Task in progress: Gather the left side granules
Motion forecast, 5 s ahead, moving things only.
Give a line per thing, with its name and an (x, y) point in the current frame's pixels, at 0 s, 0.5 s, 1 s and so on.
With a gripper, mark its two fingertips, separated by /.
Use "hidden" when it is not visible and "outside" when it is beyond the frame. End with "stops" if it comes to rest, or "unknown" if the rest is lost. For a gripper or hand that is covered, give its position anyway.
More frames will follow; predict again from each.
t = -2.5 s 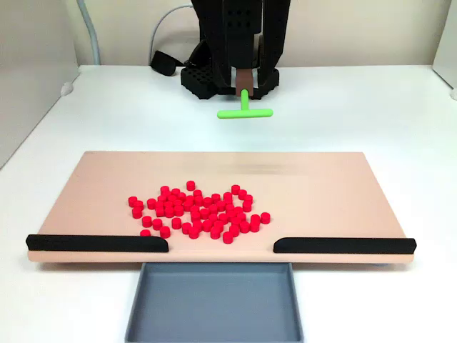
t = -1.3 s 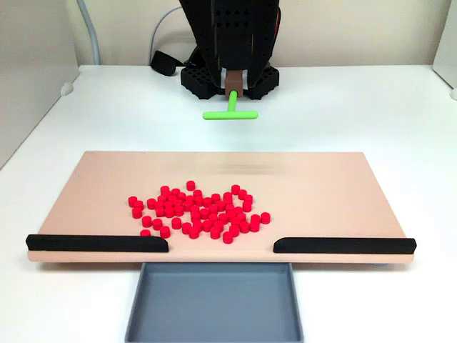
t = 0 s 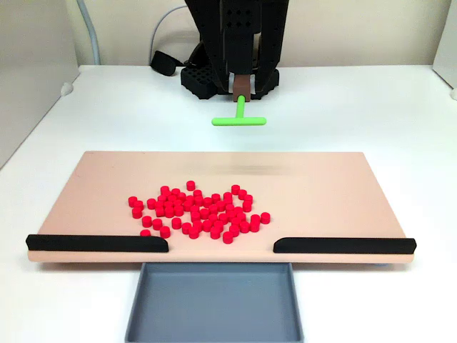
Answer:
green T-shaped pusher with brown handle: (241, 103) (237, 100) (238, 100) (255, 114) (272, 127) (291, 145) (311, 166) (331, 180) (337, 197) (336, 209) (335, 214)
gripper: (253, 89)/(243, 88) (253, 89)/(243, 88) (253, 85)/(244, 84) (277, 102)/(269, 99) (292, 124)/(288, 119) (319, 144)/(316, 139) (339, 170)/(337, 164) (361, 185)/(359, 178) (367, 206)/(364, 199) (361, 223)/(360, 215) (346, 236)/(345, 228)

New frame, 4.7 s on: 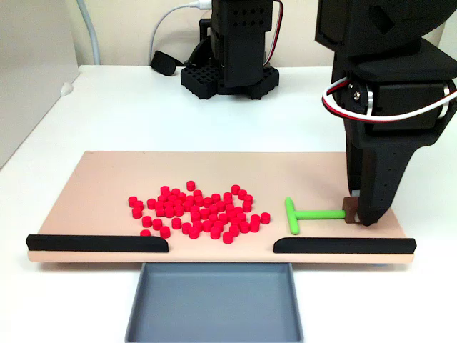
green T-shaped pusher with brown handle: (335, 214) (330, 214) (310, 214) (296, 214) (289, 215) (290, 214) (307, 194) (327, 145) (256, 95) (235, 86) (231, 86)
gripper: (359, 228)/(357, 221) (342, 237)/(341, 229) (318, 236)/(318, 228) (302, 236)/(302, 228) (297, 237)/(298, 229) (297, 236)/(297, 228) (350, 218)/(349, 211) (366, 151)/(361, 145) (269, 82)/(259, 81) (230, 67)/(221, 67) (236, 70)/(227, 69)

